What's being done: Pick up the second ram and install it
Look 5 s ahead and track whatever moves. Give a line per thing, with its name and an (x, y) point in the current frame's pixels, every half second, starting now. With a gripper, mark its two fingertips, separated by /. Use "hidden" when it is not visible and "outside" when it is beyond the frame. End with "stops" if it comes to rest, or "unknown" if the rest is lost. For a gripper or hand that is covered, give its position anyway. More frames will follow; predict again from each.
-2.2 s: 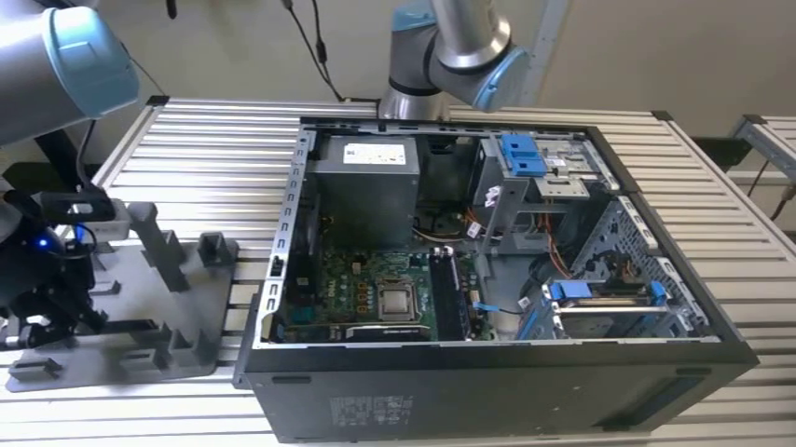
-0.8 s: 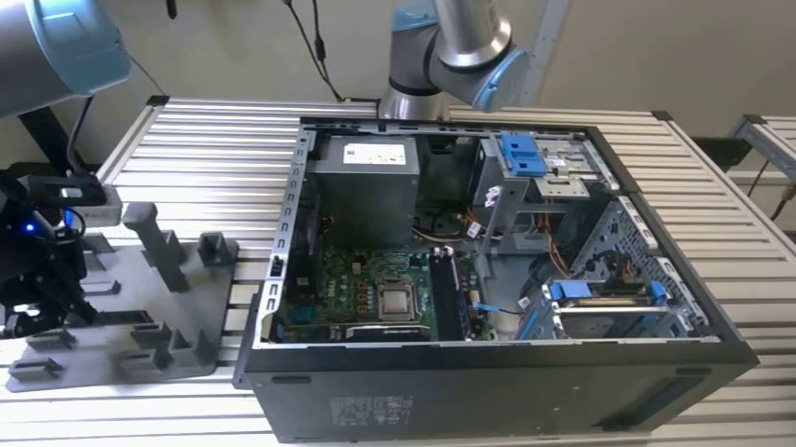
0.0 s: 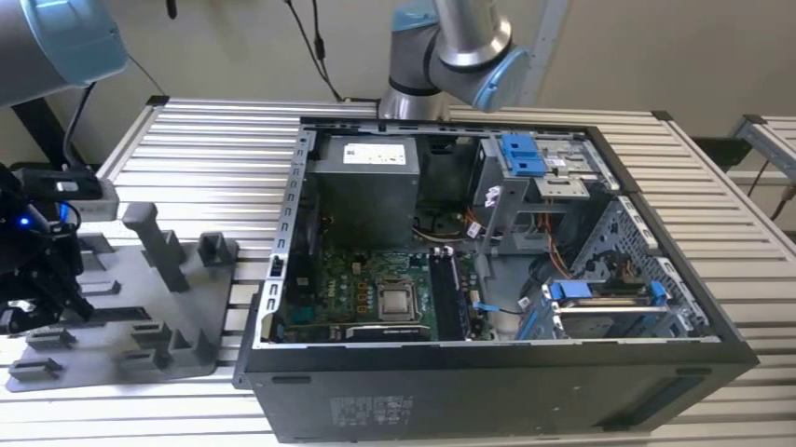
RAM stick: (78, 315) (75, 312) (73, 309) (70, 306) (67, 303) (64, 300) (61, 297) (57, 292) (53, 288) (49, 283) (44, 279)
gripper: (82, 316)/(81, 320) (80, 313)/(78, 317) (76, 310)/(74, 313) (73, 306)/(71, 310) (70, 304)/(68, 307) (68, 301)/(66, 304) (65, 297)/(63, 301) (61, 293)/(59, 297) (56, 288)/(54, 292) (51, 283)/(49, 287) (47, 279)/(45, 283)

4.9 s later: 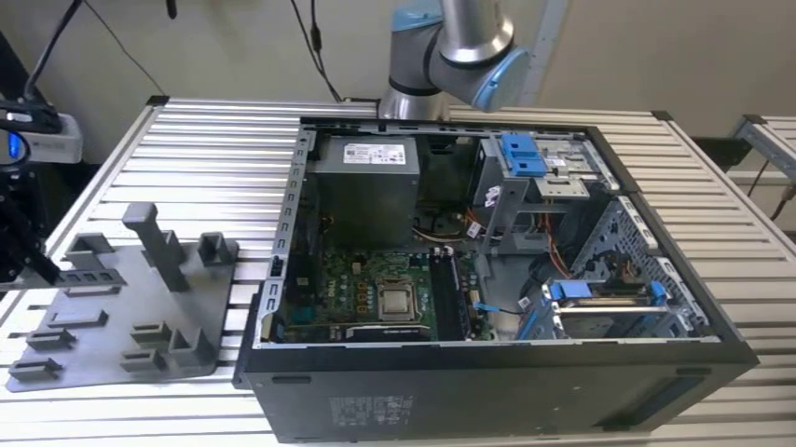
RAM stick: (45, 279) (41, 275) (37, 271) (33, 266) (30, 262) (26, 258) (21, 253) (18, 249) (15, 243) (11, 234) (7, 224)
gripper: (48, 280)/(46, 283) (43, 275)/(41, 279) (40, 271)/(38, 275) (36, 267)/(34, 271) (32, 263)/(30, 267) (27, 258)/(25, 262) (23, 254)/(20, 257) (20, 250)/(18, 254) (19, 246)/(17, 249) (14, 240)/(12, 243) (5, 230)/(2, 234)

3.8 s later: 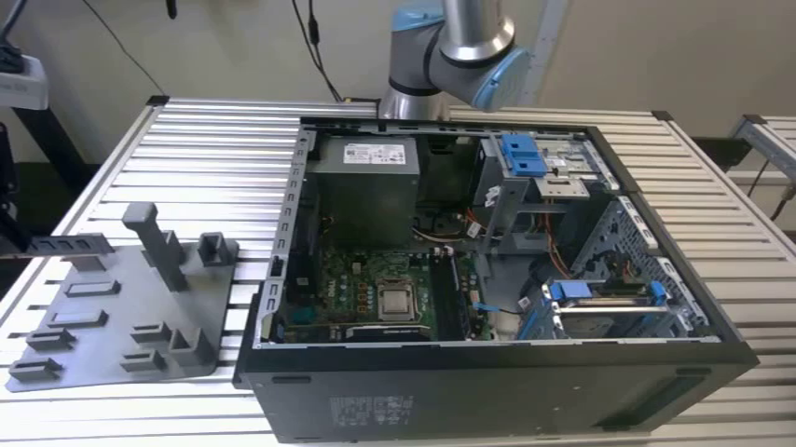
RAM stick: (16, 247) (12, 238) (9, 228) (5, 218) (1, 209) (0, 202) (0, 196) (0, 191) (3, 189) (10, 189) (27, 190)
gripper: (20, 247)/(17, 251) (17, 243)/(15, 247) (9, 234)/(6, 238) outside outside outside outside outside outside (9, 191)/(6, 195) (27, 191)/(24, 195)

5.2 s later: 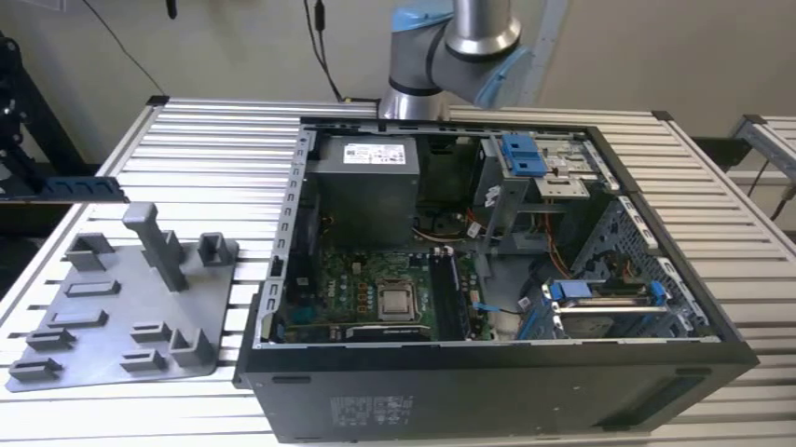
RAM stick: (34, 190) (50, 191) (66, 192) (83, 193) (99, 193) (111, 194) (121, 194) (131, 194) (140, 194) (154, 194) (169, 194)
gripper: (36, 191)/(33, 194) (58, 191)/(56, 195) (76, 193)/(74, 197) (95, 194)/(93, 198) (106, 194)/(104, 198) (106, 194)/(104, 198) (114, 194)/(112, 198) (128, 194)/(126, 198) (143, 194)/(141, 198) (158, 194)/(156, 198) (173, 194)/(172, 198)

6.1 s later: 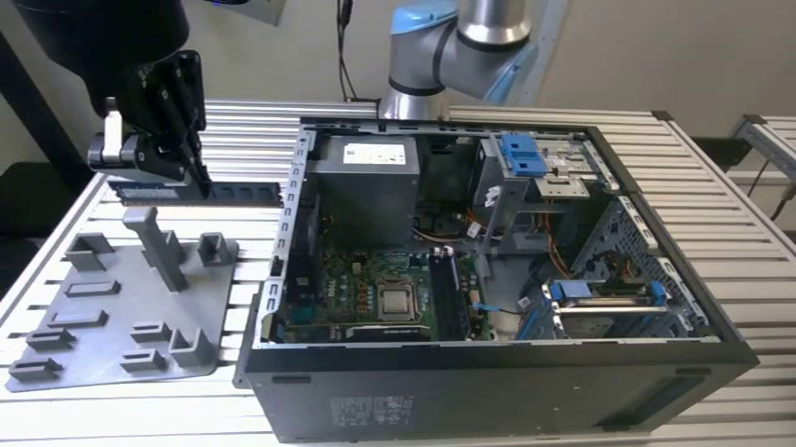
RAM stick: (195, 194) (204, 194) (215, 194) (228, 194) (241, 195) (255, 195) (269, 195) (285, 195) (300, 196) (315, 196) (331, 196)
gripper: (197, 194)/(196, 198) (208, 194)/(206, 198) (220, 194)/(219, 198) (234, 195)/(233, 198) (246, 195)/(245, 198) (259, 195)/(258, 198) (271, 195)/(270, 198) (283, 195)/(283, 199) (299, 195)/(298, 199) (315, 195)/(314, 199) (331, 195)/(330, 199)

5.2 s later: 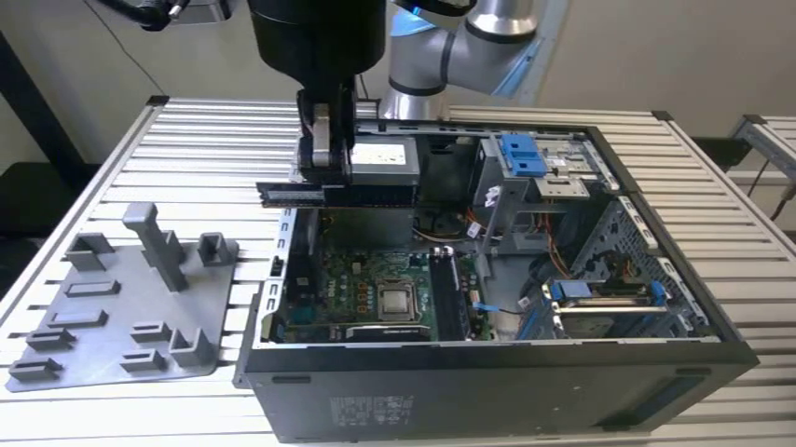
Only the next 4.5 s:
RAM stick: (337, 196) (353, 196) (368, 196) (384, 196) (404, 196) (420, 196) (435, 197) (451, 197) (466, 197) (480, 197)
gripper: (337, 195)/(337, 199) (354, 195)/(354, 199) (371, 195)/(371, 199) (387, 195)/(387, 199) (403, 196)/(403, 199) (418, 196)/(418, 199) (433, 196)/(434, 199) (448, 196)/(449, 200) (463, 196)/(463, 200) (476, 196)/(477, 200)

